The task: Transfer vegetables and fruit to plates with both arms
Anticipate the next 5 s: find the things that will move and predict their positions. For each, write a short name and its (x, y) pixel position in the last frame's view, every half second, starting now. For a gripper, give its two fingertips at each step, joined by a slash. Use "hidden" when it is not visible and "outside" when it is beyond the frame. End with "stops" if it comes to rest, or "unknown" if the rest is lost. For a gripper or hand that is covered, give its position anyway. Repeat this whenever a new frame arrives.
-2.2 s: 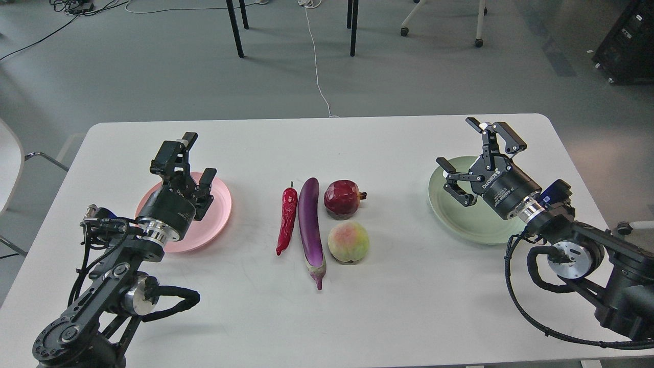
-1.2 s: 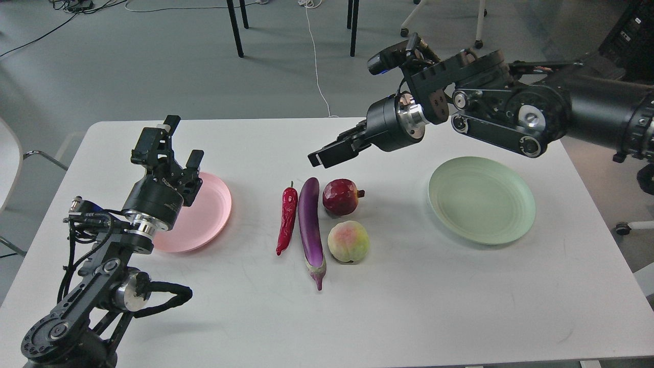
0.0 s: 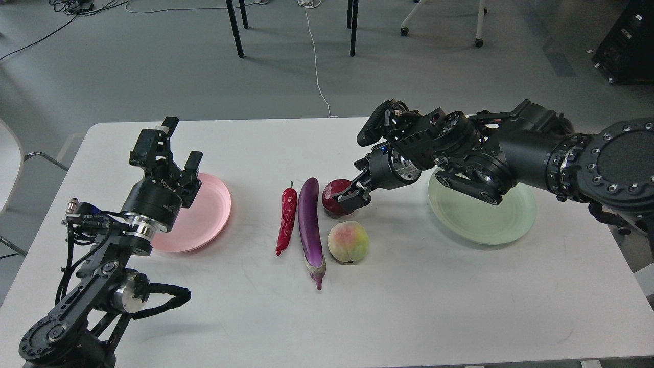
dark red pomegranate: (342, 197) (342, 197) (342, 197) (341, 194) (345, 177) (407, 167) (457, 175) (457, 183) (453, 185) (449, 183) hidden
robot's right gripper: (336, 199)/(356, 169) (335, 201)/(354, 171) (332, 206)/(351, 178) (336, 193)/(344, 181) (314, 176)/(321, 163) (431, 155)/(439, 141) (459, 182)/(470, 166) (445, 187)/(466, 157) (353, 195)/(370, 161) (331, 248)/(343, 210) (328, 249)/(340, 212)

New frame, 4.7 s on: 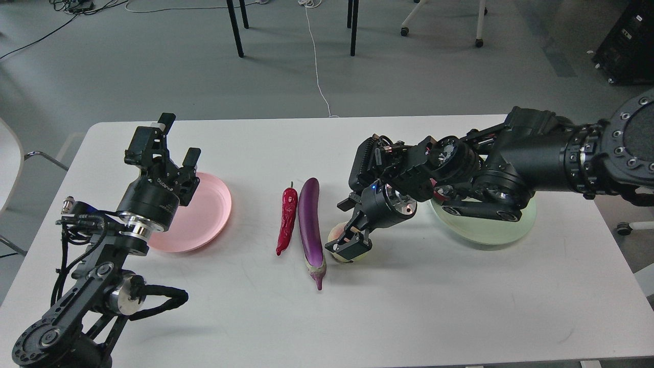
pink and green peach: (348, 241) (348, 241) (348, 241) (393, 187) (460, 157) (486, 181) (502, 203) (506, 207) stops
robot's left gripper: (171, 114)/(199, 146) (171, 119)/(198, 151) (168, 119)/(196, 150) (167, 117)/(195, 149) (169, 116)/(197, 148) (170, 116)/(198, 148) (170, 117)/(198, 149) (162, 113)/(188, 145) (227, 128)/(223, 149) (300, 178)/(264, 169) (316, 195)/(280, 179)
robot's right gripper: (330, 248)/(341, 211) (333, 252)/(344, 216) (341, 247)/(346, 230) (363, 195)/(369, 179) (478, 151)/(487, 135) (500, 192)/(512, 172) (492, 210)/(512, 180) (461, 164)/(487, 139) (430, 74)/(431, 109) (498, 66)/(474, 109) (557, 72)/(521, 111)

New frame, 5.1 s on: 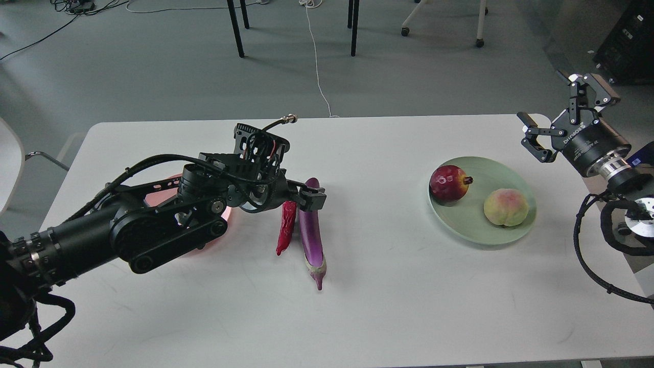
long purple eggplant: (312, 231) (312, 231) (312, 231) (312, 231) (317, 230) (328, 227) (270, 160) (181, 198) (163, 217) (156, 221) (156, 225)
robot's left gripper: (321, 196)/(285, 180) (351, 224)/(317, 205) (345, 225)/(311, 205) (335, 223)/(302, 205) (319, 217)/(309, 212) (334, 210)/(324, 206) (278, 136)/(268, 133) (184, 182)/(174, 178) (171, 200)/(157, 195) (176, 201)/(138, 189) (265, 174)/(229, 161)
robot's right gripper: (557, 71)/(521, 110) (556, 75)/(521, 114) (555, 81)/(520, 119) (552, 85)/(518, 123) (552, 86)/(518, 124) (553, 86)/(519, 124) (548, 88)/(514, 126) (542, 90)/(510, 127) stops

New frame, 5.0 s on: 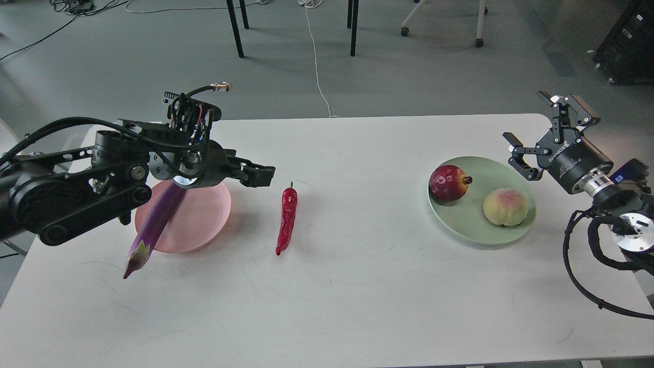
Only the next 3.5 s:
red chili pepper: (287, 219) (287, 219) (287, 218) (284, 216) (258, 210) (206, 205) (195, 210) (198, 212)
robot's left gripper: (269, 175)/(233, 161) (302, 209)/(267, 197) (299, 217)/(266, 207) (289, 217)/(283, 215) (273, 181)/(267, 179) (212, 197)/(194, 193) (236, 165)/(199, 167) (211, 55)/(211, 93)
robot's right gripper: (539, 93)/(507, 131) (540, 94)/(508, 131) (540, 97)/(508, 134) (539, 100)/(508, 137) (539, 101)/(507, 138) (536, 101)/(505, 139) (538, 84)/(506, 122) (492, 42)/(463, 83)

